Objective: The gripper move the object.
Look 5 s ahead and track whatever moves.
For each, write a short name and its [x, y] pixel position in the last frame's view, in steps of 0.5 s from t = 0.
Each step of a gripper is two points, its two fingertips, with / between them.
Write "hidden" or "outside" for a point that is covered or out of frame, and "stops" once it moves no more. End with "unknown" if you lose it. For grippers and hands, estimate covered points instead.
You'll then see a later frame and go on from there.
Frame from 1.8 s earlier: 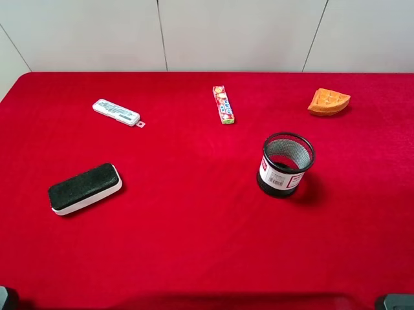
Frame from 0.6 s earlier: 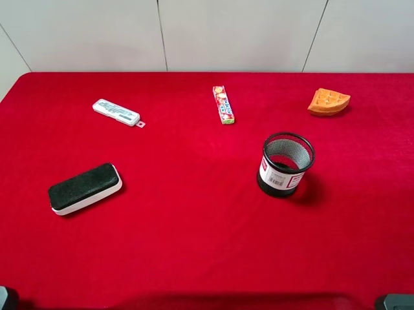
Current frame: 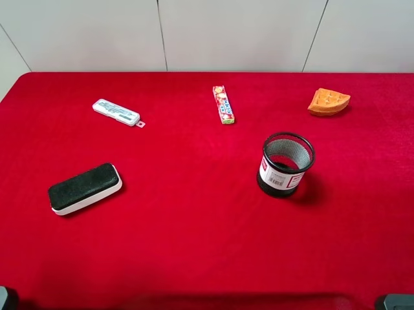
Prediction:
black robot gripper: outside outside [1, 93]/[34, 86] [14, 91]/[73, 85] [54, 95]/[102, 83] [80, 105]/[121, 88] [89, 114]/[126, 94] [103, 120]/[136, 98] [105, 123]/[136, 103] [111, 122]/[132, 107] [115, 119]/[128, 110]

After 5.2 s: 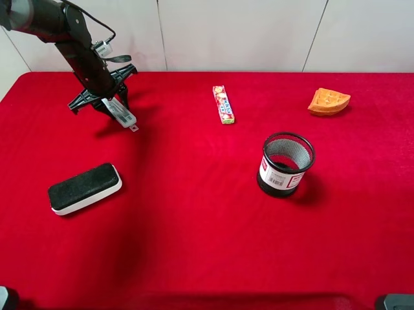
white plastic compass case: [118, 112] [117, 105] [113, 96] [120, 93] [144, 100] [176, 117] [204, 133] [222, 152] [221, 166] [221, 177] [226, 174]
black robot gripper: [115, 119]/[128, 110] [114, 113]/[128, 103] [108, 103]/[124, 95] [113, 100]/[131, 94] [135, 104]/[155, 101] [165, 119]/[187, 118] [195, 131]/[216, 133] [213, 148]/[236, 151] [213, 162]/[234, 166] [213, 174]/[233, 178] [218, 172]/[237, 176]

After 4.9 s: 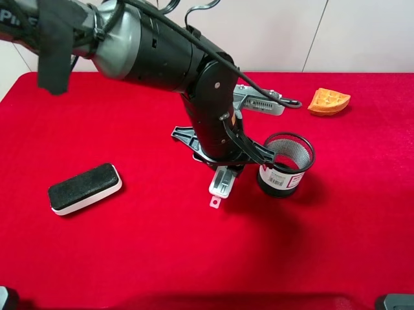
black robot gripper: [217, 172]/[237, 176] [220, 172]/[239, 176] [211, 170]/[246, 178] [204, 169]/[247, 181] [195, 164]/[239, 176] [174, 148]/[232, 165] [141, 127]/[213, 146] [84, 89]/[163, 119] [9, 66]/[117, 99] [0, 58]/[97, 92] outside

